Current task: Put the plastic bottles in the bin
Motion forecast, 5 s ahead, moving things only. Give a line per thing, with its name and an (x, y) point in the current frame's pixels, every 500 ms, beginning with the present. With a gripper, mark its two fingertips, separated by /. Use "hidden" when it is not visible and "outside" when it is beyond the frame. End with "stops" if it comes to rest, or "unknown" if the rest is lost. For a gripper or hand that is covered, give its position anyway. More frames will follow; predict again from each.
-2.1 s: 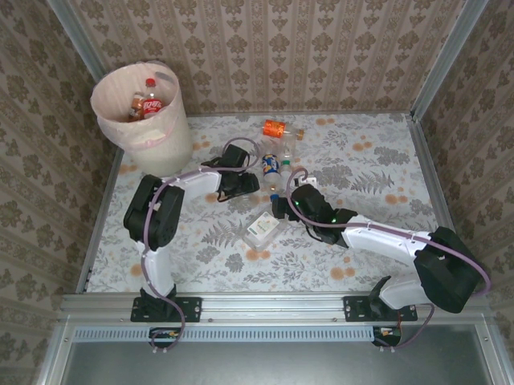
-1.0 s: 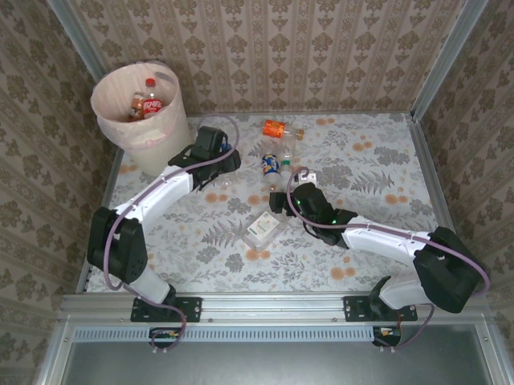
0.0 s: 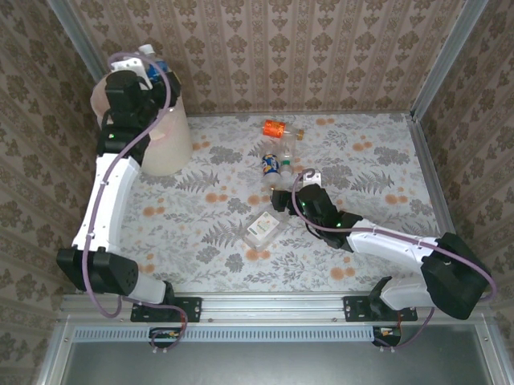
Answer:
water bottle with blue label and white cap: (160, 78) (145, 66) hidden hidden hidden hidden hidden hidden hidden hidden hidden
clear bottle with green cap: (288, 147) (288, 147) (288, 147) (288, 147) (288, 147) (288, 147) (288, 147) (286, 147) (288, 148) (293, 153) (296, 159)
Pepsi bottle with blue cap: (271, 169) (271, 169) (271, 169) (271, 169) (271, 169) (271, 169) (271, 169) (266, 169) (261, 170) stops
robot's left gripper: (154, 82)/(171, 77) (136, 66)/(152, 63) (146, 79)/(164, 75) (147, 79)/(168, 74) (158, 77)/(184, 71) (187, 97)/(212, 92) (185, 114)/(211, 108) (177, 123)/(203, 115) (179, 125)/(205, 117) (215, 134)/(239, 130) (262, 155)/(281, 152)
robot's right gripper: (278, 191)/(306, 190) (279, 191)/(306, 190) (279, 191)/(306, 190) (279, 192)/(307, 191) (287, 191)/(315, 192) (286, 187)/(314, 188) (290, 170)/(312, 172) (282, 167)/(300, 168) (284, 169)/(295, 169) (296, 175)/(306, 175) (291, 187)/(301, 186)

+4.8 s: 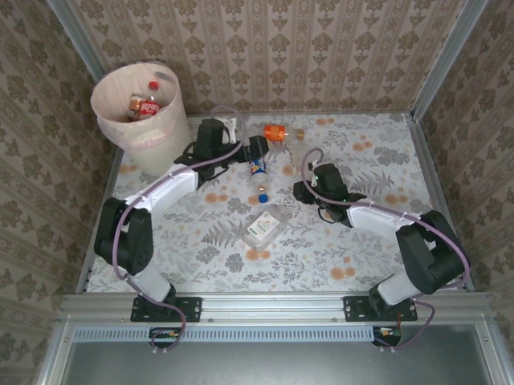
clear bottle with green cap: (298, 160) (291, 157) (281, 159) (270, 159) (251, 152) (210, 132) (167, 105) hidden hidden hidden hidden
robot's left gripper: (247, 149)/(267, 145) (268, 157)/(287, 154) (274, 157)/(290, 155) (274, 156)/(285, 154) (250, 145)/(264, 144) (206, 123)/(223, 122) (147, 85)/(167, 83) (102, 67)/(123, 64) (94, 72)/(113, 70) (85, 81)/(114, 77) (93, 76)/(126, 69)
robot's right gripper: (297, 187)/(307, 187) (283, 182)/(293, 181) (273, 187)/(282, 186) (268, 189)/(286, 184) (281, 173)/(307, 169) (291, 177)/(318, 175) (290, 174)/(318, 172) (294, 172)/(323, 170) (301, 175)/(329, 173) stops

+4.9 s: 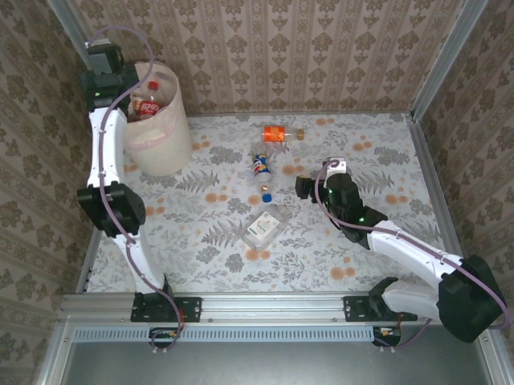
bottle with orange label: (281, 134) (281, 134) (281, 134) (281, 134) (281, 134) (279, 133) (277, 132) (284, 130) (297, 132) (302, 148) (301, 156)
robot's left gripper: (90, 78)/(123, 71) (120, 77)/(154, 69) (172, 111)/(198, 100) (168, 133)/(193, 121) (163, 141)/(188, 127) (164, 147)/(188, 133) (168, 150)/(192, 136) (179, 147)/(202, 134) (208, 137)/(230, 128) (240, 132)/(259, 128) (276, 149)/(292, 148)
robot's right gripper: (302, 177)/(331, 176) (302, 176)/(329, 174) (304, 157)/(330, 153) (291, 142)/(311, 130) (279, 133)/(296, 120) (279, 144)/(292, 130) (281, 142)/(288, 132) (288, 140)/(296, 132) (298, 147)/(309, 139) (299, 164)/(311, 160) (294, 172)/(305, 168)

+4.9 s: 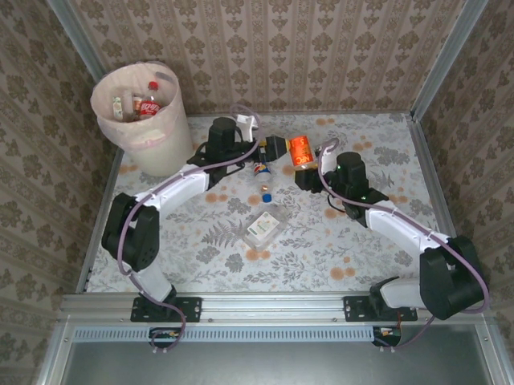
bottle with orange label: (302, 156) (297, 156) (292, 156) (275, 156) (235, 133) hidden hidden (120, 115) (116, 112) stops
robot's left gripper: (272, 146)/(288, 145) (288, 149)/(303, 149) (294, 147)/(303, 147) (272, 144)/(283, 142) (229, 122)/(246, 123) (158, 79)/(179, 81) (123, 71)/(143, 71) (99, 113)/(126, 95) (113, 100)/(140, 83) (206, 122)/(236, 117) (241, 154)/(266, 151)
robot's right gripper: (295, 171)/(307, 168) (288, 171)/(298, 167) (283, 173)/(298, 166) (296, 163)/(320, 155) (318, 164)/(346, 164) (317, 167)/(345, 167) (317, 167)/(345, 168) (317, 168)/(345, 168) (312, 172)/(339, 173) stops

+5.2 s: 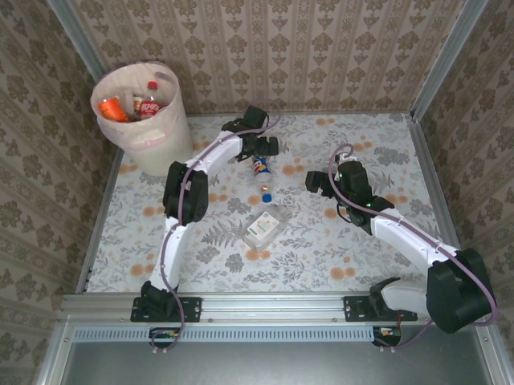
Pepsi bottle with blue cap: (262, 169) (260, 172) (246, 162) (216, 129) (173, 100) (128, 89) (136, 100) (143, 110) (133, 115) hidden hidden
robot's left gripper: (247, 153)/(272, 151) (250, 157)/(267, 158) (239, 150)/(253, 149) (205, 96)/(220, 92) (153, 62)/(171, 58) (74, 47)/(92, 36) (85, 56)/(99, 45) (100, 95)/(122, 73) (108, 67)/(128, 54) (140, 98)/(155, 89) (160, 83)/(191, 75)

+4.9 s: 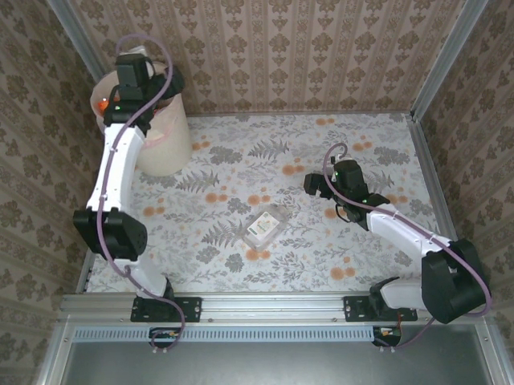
square clear bottle with white label: (265, 228) (265, 228) (265, 228) (265, 228) (263, 227) (261, 227) (253, 219) (243, 191) (231, 144) (195, 79) (149, 46)
robot's left gripper: (147, 85)/(174, 75) (204, 113)/(234, 112) (234, 155)/(262, 159) (257, 205)/(281, 221) (254, 217)/(276, 235) (253, 221)/(271, 235) (242, 214)/(261, 224) (232, 197)/(253, 199) (226, 150)/(247, 149) (192, 86)/(216, 82) (136, 54)/(160, 44)
robot's right gripper: (310, 178)/(337, 181) (311, 177)/(338, 180) (312, 178)/(338, 181) (312, 178)/(339, 181) (312, 180)/(339, 182) (312, 179)/(339, 182) (313, 177)/(339, 179) (296, 179)/(320, 173) (283, 176)/(305, 165) (285, 172)/(309, 160) (291, 172)/(317, 161)

